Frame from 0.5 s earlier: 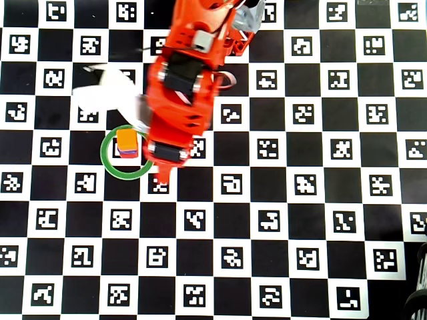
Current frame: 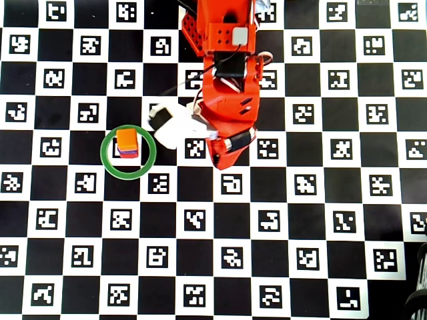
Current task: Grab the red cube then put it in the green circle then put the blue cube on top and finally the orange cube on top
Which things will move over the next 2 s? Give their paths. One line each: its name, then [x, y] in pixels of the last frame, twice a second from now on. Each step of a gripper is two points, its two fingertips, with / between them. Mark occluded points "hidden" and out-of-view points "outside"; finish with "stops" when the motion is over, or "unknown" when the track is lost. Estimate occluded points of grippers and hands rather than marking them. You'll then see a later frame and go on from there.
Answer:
red robot gripper: [216, 165]/[222, 169] [218, 140]/[225, 142] [217, 130]/[224, 131] [218, 120]/[224, 121] [218, 118]/[224, 119]

